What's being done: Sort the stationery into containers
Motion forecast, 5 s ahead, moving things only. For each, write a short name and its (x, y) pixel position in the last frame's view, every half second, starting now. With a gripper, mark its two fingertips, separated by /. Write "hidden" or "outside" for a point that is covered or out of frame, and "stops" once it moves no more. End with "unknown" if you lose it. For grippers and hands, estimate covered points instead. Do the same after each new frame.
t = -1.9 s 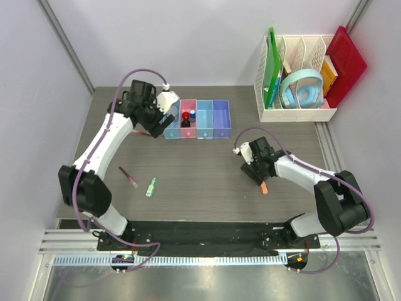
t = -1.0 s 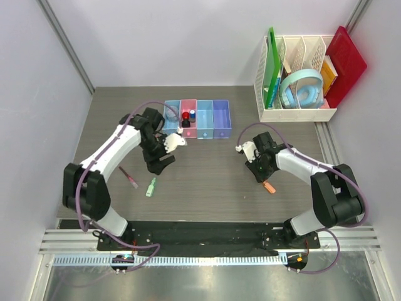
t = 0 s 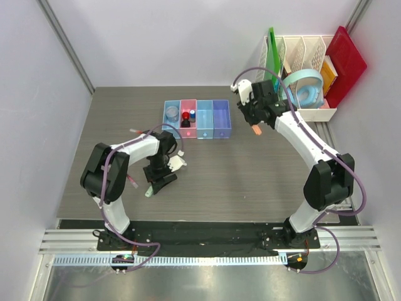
orange highlighter: (254, 127) (243, 116) (233, 114) (228, 109) (222, 117) (222, 111) (221, 105) (214, 108) (206, 113) (203, 117) (201, 120)
green highlighter: (151, 189) (150, 187) (150, 186) (181, 147) (199, 120) (202, 116) (205, 121) (206, 123) stops
robot's left gripper: (150, 182)/(156, 193) (149, 185)/(152, 189) (151, 186)/(152, 189) (182, 145)/(184, 148) (202, 118)/(204, 119) (205, 112)/(207, 113) (198, 113)/(207, 115) (161, 99)/(173, 104) (143, 142)/(156, 146) (136, 142)/(150, 146) (132, 131)/(146, 129)
robot's right gripper: (248, 119)/(251, 117) (235, 110)/(238, 107) (227, 106)/(230, 104) (223, 99)/(226, 98) (218, 111)/(221, 110) (217, 105)/(221, 104) (218, 94)/(221, 93) (210, 99)/(213, 98) (202, 105)/(205, 105) (199, 108)/(208, 106) (207, 98)/(219, 93)

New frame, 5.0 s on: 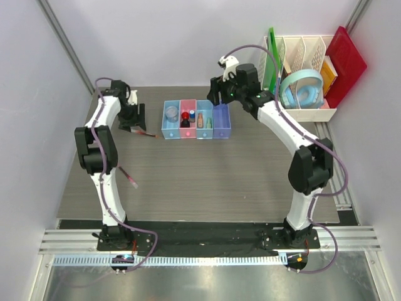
red pen with clear cap: (143, 133) (143, 133) (143, 131) (146, 129) (149, 124) (143, 128) (185, 103) (208, 114) (218, 118) (220, 117) (221, 109)
robot's left gripper: (133, 131)/(146, 129) (140, 139)/(155, 135) (140, 133)/(154, 129) (143, 129)/(158, 129) (150, 134)/(151, 134) (142, 135)/(142, 135) (190, 114)/(191, 114) (206, 122)/(206, 122) (218, 126)/(218, 126) (218, 126)/(219, 126) (183, 126)/(191, 126)
robot's right gripper: (208, 97)/(220, 92) (217, 97)/(231, 89) (218, 100)/(232, 92) (219, 102)/(233, 94) (221, 99)/(236, 92) (219, 108)/(233, 100) (225, 120)/(237, 117) (225, 104)/(232, 105) (220, 105)/(225, 106) (218, 105)/(219, 105) (218, 96)/(220, 96)

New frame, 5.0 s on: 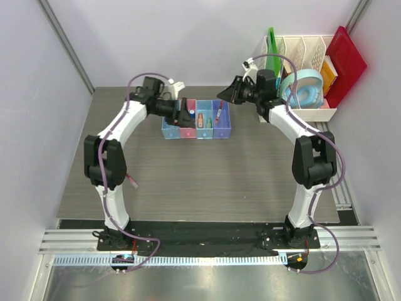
red pen with clear cap: (221, 109) (223, 113) (224, 114) (218, 120) (215, 122) (215, 122) (215, 122) (215, 122) (215, 122) (215, 122) hidden
dark red pen with pink end: (128, 177) (128, 177) (128, 177) (128, 177) (129, 177) (129, 177) (130, 176) hidden (160, 148) (189, 130) (214, 132)
robot's left gripper: (188, 126)/(196, 126) (139, 158)/(151, 155) (119, 160)/(131, 165) (115, 163)/(124, 172) (120, 167)/(123, 181) (124, 162)/(122, 177) (131, 165)/(128, 173) (131, 167)/(131, 167) (154, 150)/(154, 150) (192, 134)/(192, 135) (214, 135)/(214, 135)
robot's right gripper: (218, 96)/(220, 96) (220, 102)/(222, 102) (221, 102)/(222, 102) (217, 106)/(227, 106) (226, 95)/(237, 93) (233, 102)/(247, 99) (241, 111)/(259, 105) (253, 105)/(273, 100) (245, 108)/(263, 103) (219, 111)/(233, 105) (206, 116)/(218, 110)

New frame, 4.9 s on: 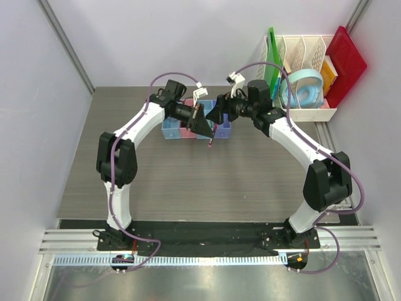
orange highlighter: hidden hidden hidden (200, 120) (200, 120) (200, 120) (200, 120) (201, 122) (203, 130) (207, 140) (208, 144)
green highlighter: hidden hidden hidden (209, 123) (209, 123) (209, 123) (209, 123) (209, 124) (212, 133) (216, 144) (217, 149)
red pen with clear cap: hidden hidden (215, 122) (215, 122) (215, 122) (215, 122) (215, 122) (216, 123) (220, 132) hidden (224, 149)
dark red pen with pink end: (214, 134) (218, 125) (221, 117) (221, 110) (224, 114) (225, 120) (226, 121) (226, 121) hidden hidden hidden
four-compartment pastel organizer: (197, 119) (197, 119) (197, 119) (197, 119) (197, 119) (197, 119) (197, 119) (197, 120) (200, 130) (204, 140) (204, 144)
robot's left gripper: (214, 136)/(214, 136) (217, 124)/(217, 124) (210, 126)/(212, 129) (161, 132)/(174, 140) (155, 138)/(169, 148) (151, 120)/(167, 128) (152, 118)/(170, 126) (154, 117)/(171, 126) (160, 127)/(176, 137) (165, 138)/(180, 149) (165, 140)/(180, 151)
robot's right gripper: (206, 117)/(218, 111) (213, 111)/(216, 109) (216, 106)/(218, 105) (215, 100)/(216, 99) (216, 106)/(223, 104) (219, 108)/(229, 105) (228, 109)/(239, 105) (227, 124)/(237, 121) (228, 135)/(238, 130) (228, 145)/(239, 140) (230, 151)/(241, 145)

